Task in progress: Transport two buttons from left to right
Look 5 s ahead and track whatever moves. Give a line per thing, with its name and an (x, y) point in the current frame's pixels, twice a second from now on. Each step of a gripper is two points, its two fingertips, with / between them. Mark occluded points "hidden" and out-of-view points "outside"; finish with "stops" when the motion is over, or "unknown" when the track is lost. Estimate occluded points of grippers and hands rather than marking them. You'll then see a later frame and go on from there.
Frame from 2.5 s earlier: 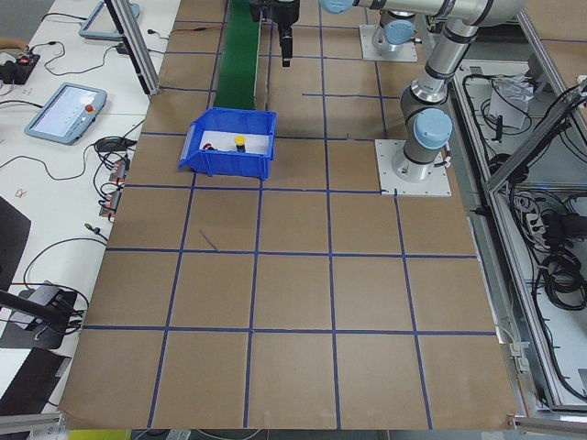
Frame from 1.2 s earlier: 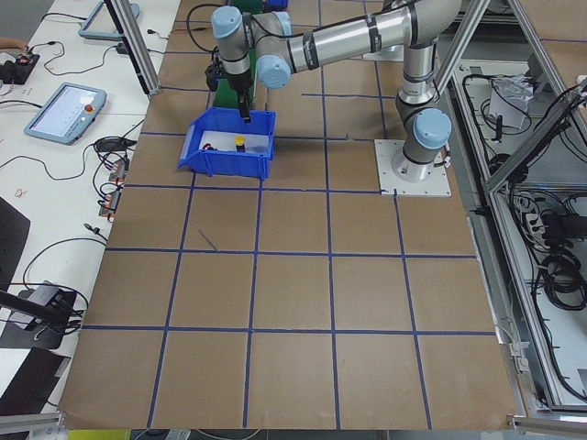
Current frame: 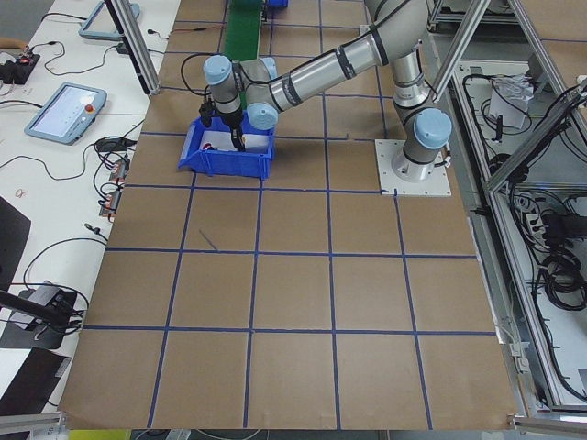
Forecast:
yellow push button: (240, 144) (240, 142) (238, 124) (236, 104) (234, 84) (235, 85) (235, 88) (236, 90) hidden hidden hidden
robot's left gripper: (241, 151)/(240, 134) (240, 143)/(240, 135) (236, 131)/(235, 123) (230, 100)/(229, 92) (233, 82)/(232, 74) (235, 88)/(233, 80) (235, 92)/(234, 84) (228, 92)/(225, 74) (220, 105)/(220, 85) (213, 122)/(223, 105) (212, 137)/(227, 122)

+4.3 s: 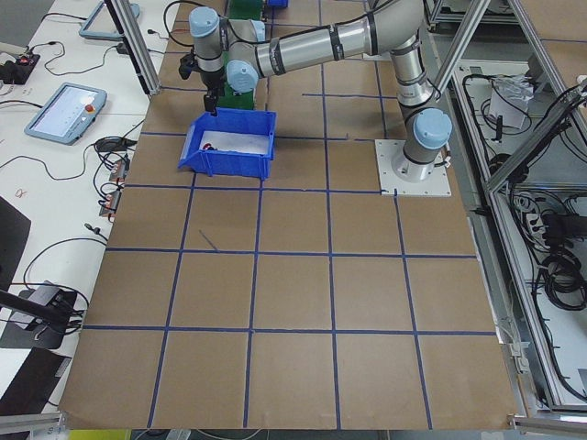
red push button: (210, 148) (210, 148) (210, 148) (210, 148) (210, 148) (210, 146) (221, 126) (232, 105) (240, 90) (238, 94) (237, 97)
robot's left gripper: (215, 116)/(222, 97) (211, 133)/(225, 117) (210, 144)/(228, 129) (201, 150)/(219, 137) (202, 154)/(219, 142) (206, 154)/(213, 149) (210, 139)/(215, 133) (226, 106)/(229, 100) (234, 95)/(234, 89) (233, 101)/(233, 95) (232, 102)/(232, 96)

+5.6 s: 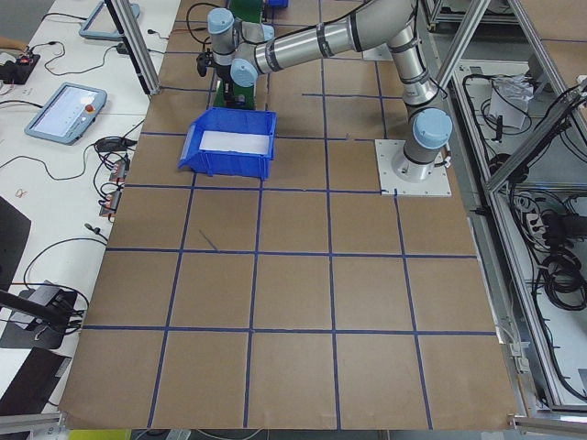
red push button: (236, 99) (236, 97) (236, 96) (236, 93) (236, 91) (237, 88) (237, 85) (237, 83) (237, 81) stops
robot's left gripper: (230, 104)/(230, 96) (227, 98)/(228, 81) (251, 80)/(250, 62) (283, 67)/(282, 48) (291, 66)/(290, 47) (293, 64)/(292, 45) (288, 64)/(288, 47) (289, 72)/(288, 54) (289, 75)/(288, 56) (288, 70)/(287, 52) (289, 69)/(289, 50)
robot's right gripper: outside outside outside outside (252, 9)/(255, 1) (251, 22)/(254, 13) (248, 26)/(251, 17) (245, 29)/(247, 20) (241, 31)/(244, 21) (241, 35)/(244, 24) (240, 37)/(243, 26)

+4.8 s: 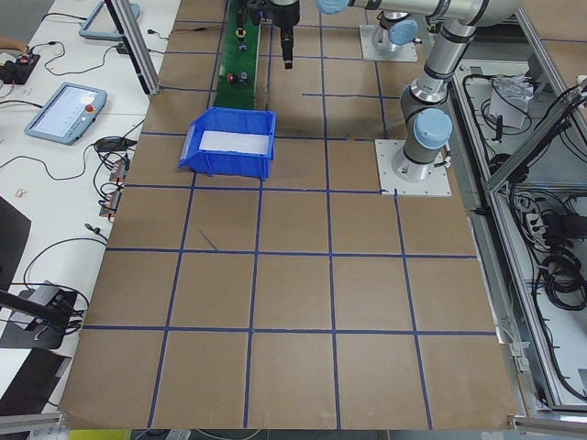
red push button: (238, 78) (238, 76) (238, 73) (238, 71) (238, 69) (239, 67) (239, 65) (239, 63) (239, 60) stops
robot's right gripper: (241, 36)/(244, 25) (240, 37)/(243, 26) (239, 38)/(241, 30) (239, 24)/(240, 19) outside outside outside outside outside stops

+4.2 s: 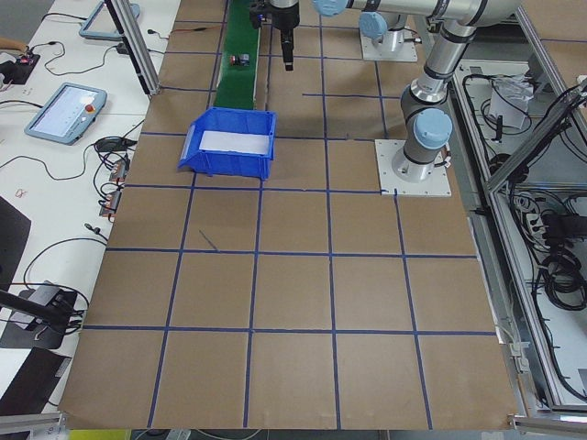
red push button: (239, 60) (240, 58) (240, 56) (240, 54) (241, 52) (241, 49) (241, 47) (241, 45) (242, 44) stops
robot's right gripper: outside outside outside outside outside (243, 7)/outside (251, 21)/(253, 10) (249, 24)/(251, 13) (246, 30)/(248, 19) (244, 35)/(246, 24) (243, 39)/(245, 28)

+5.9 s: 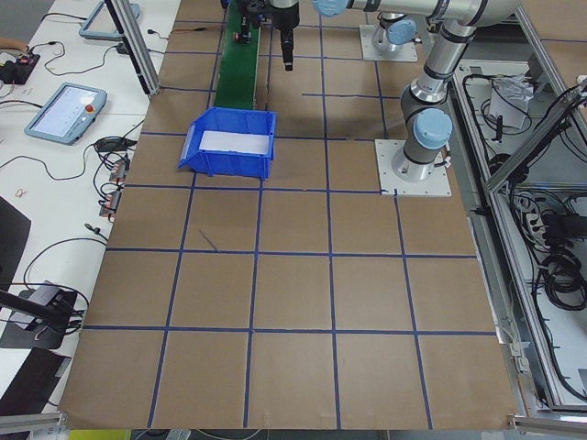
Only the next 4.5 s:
red push button: (242, 37) (240, 14) hidden hidden hidden hidden hidden hidden hidden hidden
robot's right gripper: (245, 43)/(247, 35) (243, 23)/(244, 17) outside outside outside outside outside outside outside outside

